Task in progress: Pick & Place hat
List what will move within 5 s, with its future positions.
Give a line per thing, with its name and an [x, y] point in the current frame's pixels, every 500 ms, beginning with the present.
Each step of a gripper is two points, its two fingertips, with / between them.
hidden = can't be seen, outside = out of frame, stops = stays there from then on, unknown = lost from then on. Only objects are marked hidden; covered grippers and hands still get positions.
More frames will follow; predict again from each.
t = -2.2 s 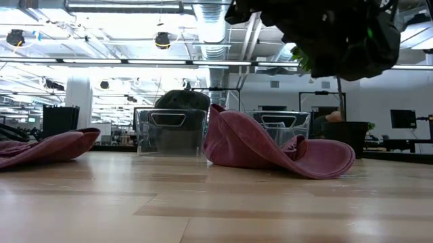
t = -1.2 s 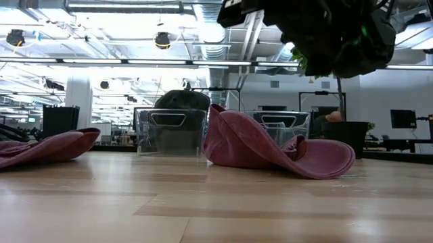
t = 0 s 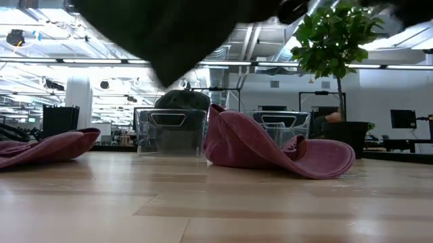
dark grey baseball cap: [166, 20] [231, 18] [296, 15] [348, 13] [344, 11] [342, 15] [338, 14] [319, 17] [311, 27] [294, 28] [236, 9]
robot's left gripper: outside outside outside outside [253, 3]/outside [266, 15]/outside [265, 16]/outside [264, 15]/outside outside [234, 13]/[233, 12] outside

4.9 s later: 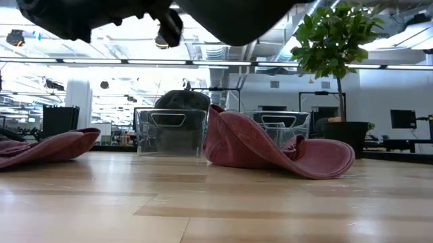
dark grey baseball cap: [240, 7] [223, 12] [212, 7] [210, 7] [213, 9] [213, 10] [211, 13] [211, 11] [219, 12] [267, 22] [315, 32]
robot's left gripper: outside outside outside outside outside outside outside outside outside outside [185, 1]/outside

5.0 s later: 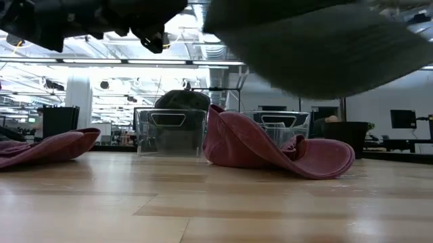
dark grey baseball cap: [315, 32] [325, 27] [321, 30] [321, 49] [299, 58] [302, 47] [306, 51] [307, 59] [304, 59] [305, 63] [288, 55]
robot's left gripper: [185, 1]/outside outside outside outside outside outside outside outside outside outside outside

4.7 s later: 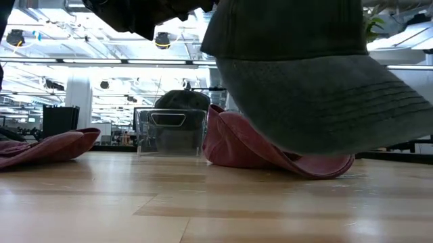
dark grey baseball cap: [306, 66] [277, 48] [234, 44] [190, 52] [181, 71] [172, 89] [176, 109] [177, 111] stops
robot's left gripper: outside outside outside outside [180, 11]/[180, 11] [185, 48]/[185, 48] [185, 74]/[185, 74] [178, 77]/[178, 78] [163, 71]/[165, 74] [168, 57]/[170, 52] [161, 48]/[158, 41]
robot's right gripper: outside outside outside outside outside [369, 9]/[341, 29] [368, 23]/[342, 42] [368, 23]/[342, 42] [358, 28]/[337, 44] [352, 48]/[335, 60] [333, 49]/[322, 60]

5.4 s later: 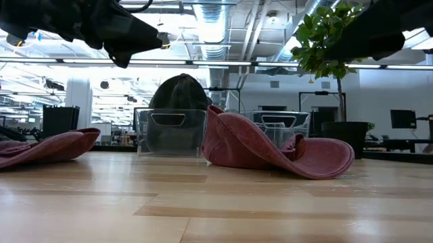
maroon baseball cap: [269, 144] [269, 144] [269, 144] [269, 144] [269, 144] [267, 140] [260, 130] [253, 119] [267, 63] hidden hidden
robot's left gripper: [161, 43]/[156, 35] [158, 21]/[151, 10] [156, 12]/[149, 1] [157, 11]/outside [156, 11]/outside [156, 11]/outside [156, 11]/outside [157, 10]/outside [178, 17]/[168, 8] [180, 9]/[172, 13] outside/[183, 2]
robot's right gripper: [341, 40]/[325, 57] [322, 49]/[310, 62] [309, 43]/[297, 58] [300, 28]/[290, 48] [325, 113]/[321, 112] [335, 133]/[340, 134] [316, 149]/[323, 157] [306, 131]/[306, 132] [297, 82]/[297, 82] outside outside

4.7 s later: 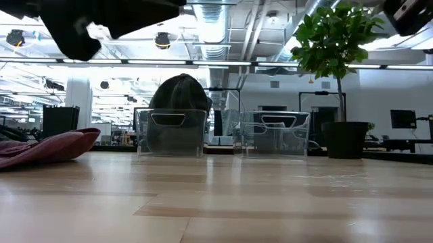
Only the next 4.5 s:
maroon baseball cap: hidden hidden [271, 2] [274, 5] [288, 8] [246, 32] [217, 48] [234, 39] [234, 47] [253, 54]
robot's left gripper: outside/[178, 10] outside/[182, 1] outside outside outside outside outside outside [219, 29]/[219, 29] [245, 18]/[245, 18]
robot's right gripper: outside outside outside [308, 11]/[308, 11] [310, 7]/[309, 12] outside/[308, 30] [352, 13]/[337, 40] [387, 25]/[376, 36] [389, 34]/[381, 41] [389, 39]/[381, 44]

